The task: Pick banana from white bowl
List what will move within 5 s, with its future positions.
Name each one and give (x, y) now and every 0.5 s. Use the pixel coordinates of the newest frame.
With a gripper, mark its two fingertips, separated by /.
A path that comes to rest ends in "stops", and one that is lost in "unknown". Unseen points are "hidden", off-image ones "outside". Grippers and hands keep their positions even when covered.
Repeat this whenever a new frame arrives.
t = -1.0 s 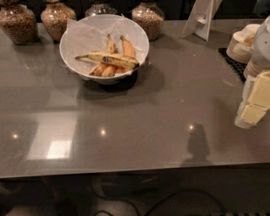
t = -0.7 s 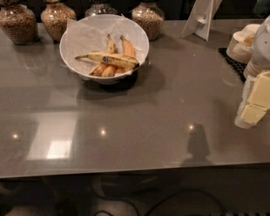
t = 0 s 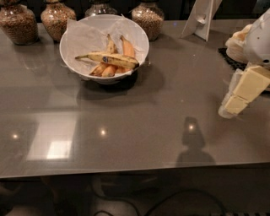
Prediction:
robot gripper: (229, 112)/(224, 114) (192, 86)/(186, 88) (166, 72)/(161, 74) (146, 66)/(142, 66) (127, 64)/(124, 63) (108, 62)/(106, 60) (102, 64)/(102, 60) (104, 67)/(103, 60) (105, 70)/(105, 60) (109, 69)/(109, 59) (113, 67)/(112, 58)

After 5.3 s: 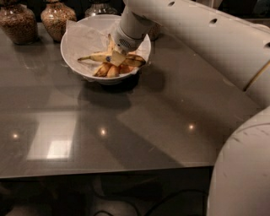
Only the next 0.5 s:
yellow banana with blue sticker: (113, 59) (117, 54)
robot gripper: (116, 65)/(115, 58) (119, 60)/(118, 53)

